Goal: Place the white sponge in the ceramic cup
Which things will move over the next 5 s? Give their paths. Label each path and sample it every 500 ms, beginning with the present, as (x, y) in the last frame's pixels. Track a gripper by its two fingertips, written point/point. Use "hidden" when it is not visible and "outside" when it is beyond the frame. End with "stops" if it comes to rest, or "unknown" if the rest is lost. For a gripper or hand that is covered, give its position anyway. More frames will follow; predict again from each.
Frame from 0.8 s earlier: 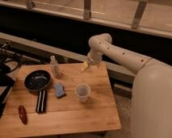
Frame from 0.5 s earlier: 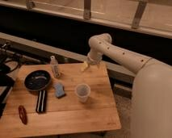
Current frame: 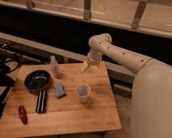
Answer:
robot's right gripper: (82, 72)/(96, 67) (82, 72)/(96, 67) (82, 72)/(96, 67) (81, 72)/(95, 67) (78, 73)/(91, 66) (73, 75)/(86, 66) (68, 76)/(79, 66) (65, 79)/(75, 67) (63, 82)/(72, 69) (62, 84)/(70, 71) (62, 86)/(69, 72)

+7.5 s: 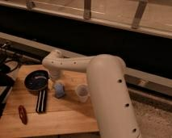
blue-gray sponge: (60, 90) (60, 90) (60, 90) (60, 90) (60, 90) (61, 89) (61, 88) (62, 86) (63, 85) (64, 83) (65, 82)
robot's right gripper: (50, 89)/(62, 78) (53, 88)/(65, 78) (55, 90)/(67, 81) (52, 91)/(65, 82) (53, 91)/(61, 84) (55, 88)/(57, 87) (58, 86)/(59, 84) (58, 84)/(59, 83) (58, 82)/(59, 81) (58, 80)/(60, 79) (59, 78)/(61, 77)

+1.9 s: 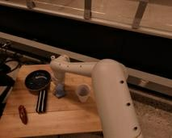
blue-gray sponge: (60, 90) (60, 89) (61, 88) (62, 86) (63, 85) (64, 84) (64, 82) (65, 81) (66, 80) (67, 78) (68, 77)
robot's right gripper: (51, 92)/(61, 84) (55, 88)/(58, 86) (58, 86)/(59, 85) (58, 85)/(59, 84) (58, 83)/(59, 82) (58, 80)/(59, 79) (60, 79)/(61, 77) (63, 78)/(64, 77) (66, 79)/(68, 78) (66, 78)/(67, 77) (65, 70)/(67, 69)

